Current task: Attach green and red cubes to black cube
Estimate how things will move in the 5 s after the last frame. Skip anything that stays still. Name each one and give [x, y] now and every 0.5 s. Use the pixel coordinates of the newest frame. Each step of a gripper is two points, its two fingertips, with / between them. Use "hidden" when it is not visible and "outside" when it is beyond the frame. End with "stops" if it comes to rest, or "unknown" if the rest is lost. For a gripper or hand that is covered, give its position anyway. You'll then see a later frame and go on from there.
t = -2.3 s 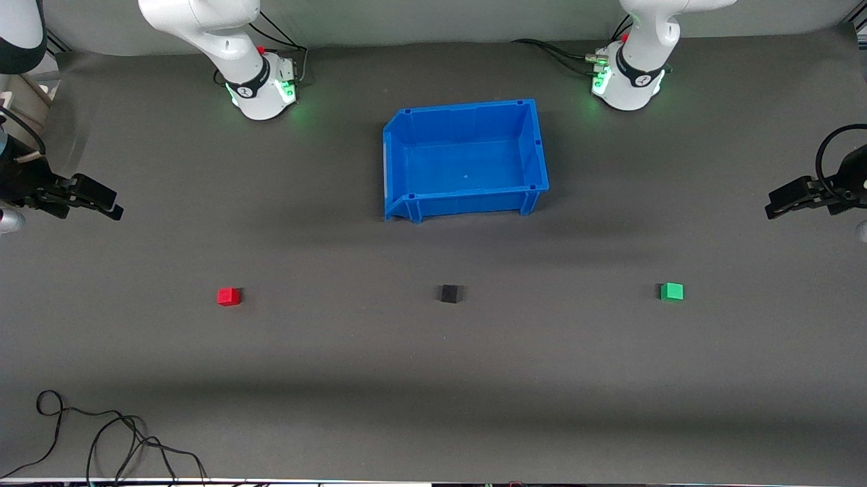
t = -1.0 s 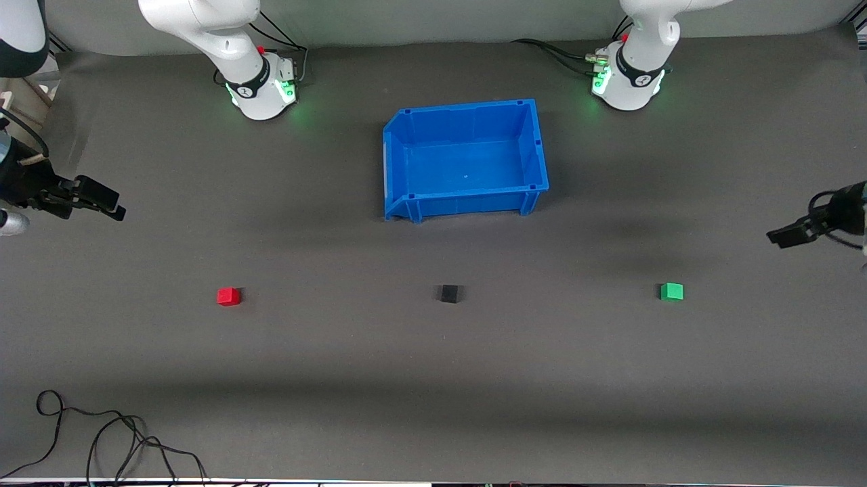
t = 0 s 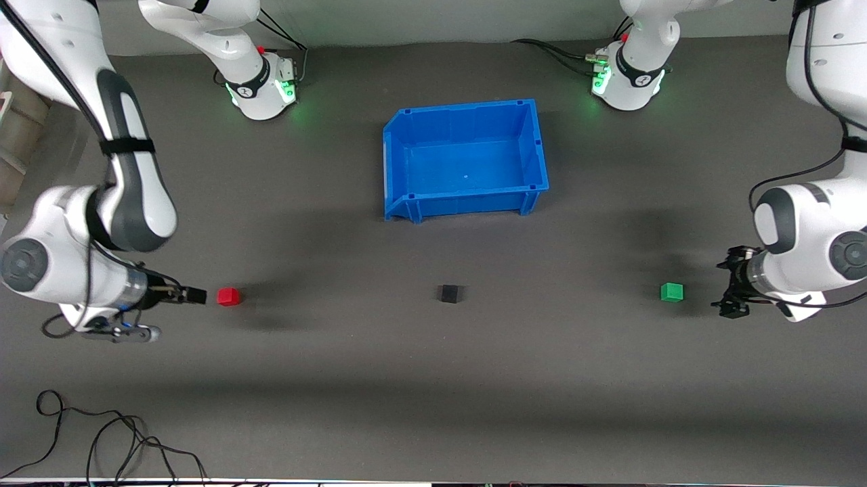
red cube: [229, 296] [229, 296] [229, 296] [229, 296] [229, 296] [228, 295] [228, 287] [235, 280] [269, 281] [322, 286] [375, 291]
green cube: [672, 291] [672, 291] [671, 292] [671, 295] [673, 298] [676, 302] [681, 311] [662, 317] [611, 313] [556, 304] [502, 296]
robot's left gripper: [716, 303]/[721, 268] [689, 309]/[688, 274] [668, 312]/[668, 284] [673, 314]/[673, 286] [675, 309]/[675, 294] [678, 311]/[677, 296] [686, 321]/[684, 306] [677, 325]/[674, 309] [601, 318]/[597, 302] [515, 295]/[516, 280] [501, 304]/[500, 289]
robot's right gripper: [163, 296]/[202, 299] [197, 313]/[232, 316] [212, 313]/[246, 316] [215, 306]/[248, 308] [217, 304]/[247, 306] [224, 305]/[238, 306] [226, 294]/[239, 299] [221, 284]/[232, 291] [264, 277]/[273, 289] [330, 280]/[334, 295] [372, 287]/[374, 303]

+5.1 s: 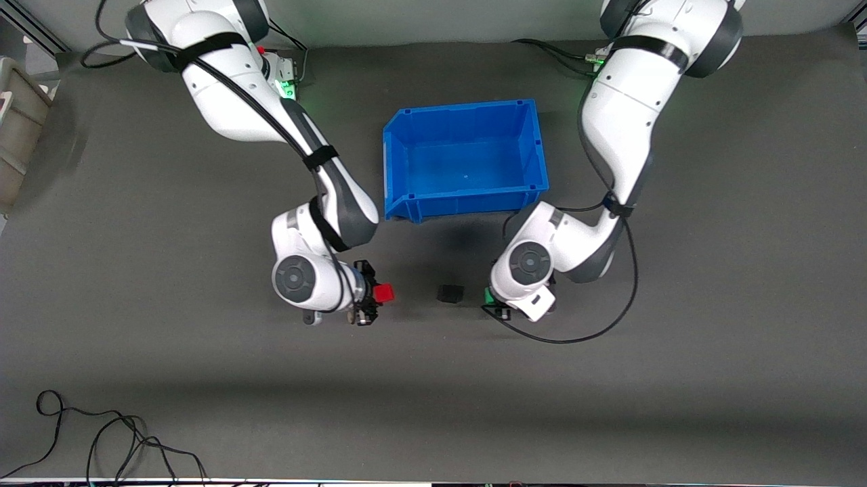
red cube: [383, 292] [405, 297] [424, 302] [429, 301] [434, 300] stops
green cube: [493, 295] [480, 293] [470, 293] stops
robot's left gripper: [496, 303]/[495, 288] [479, 302]/[477, 287] [473, 301]/[471, 286] [470, 304]/[469, 289] [469, 303]/[467, 288] [469, 306]/[466, 288] [473, 312]/[469, 291] [488, 333]/[482, 297] [529, 330]/[531, 288] [633, 295]/[658, 256] [700, 264]/[740, 238]
robot's right gripper: [378, 288]/[378, 304] [409, 292]/[408, 307] [419, 297]/[418, 312] [426, 293]/[425, 308] [428, 294]/[427, 309] [430, 299]/[429, 314] [431, 299]/[430, 314] [431, 299]/[430, 314] [433, 291]/[433, 320] [397, 270]/[407, 310] [256, 202]/[285, 241]

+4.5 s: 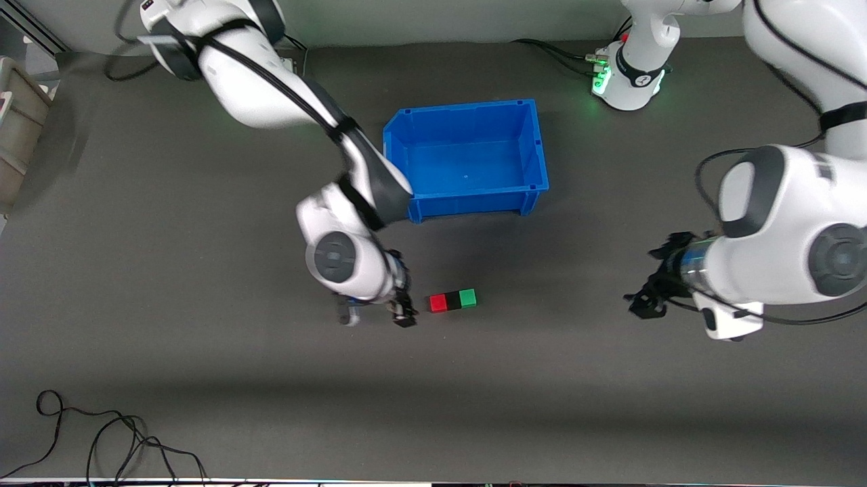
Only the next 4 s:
robot's left gripper: [628, 299]/[650, 258] [696, 270]/[734, 241] [730, 216]/[778, 198] [751, 178]/[804, 166] [741, 192]/[795, 188] [750, 202]/[804, 198] [749, 217]/[805, 215] [747, 215]/[804, 213] [755, 214]/[810, 211]
robot's right gripper: [406, 274]/[414, 313] [270, 209]/[297, 249] [162, 166]/[208, 185] [105, 188]/[153, 193] [102, 197]/[151, 199] [64, 195]/[110, 197] [93, 188]/[139, 194] [111, 187]/[158, 193] [109, 194]/[157, 200]

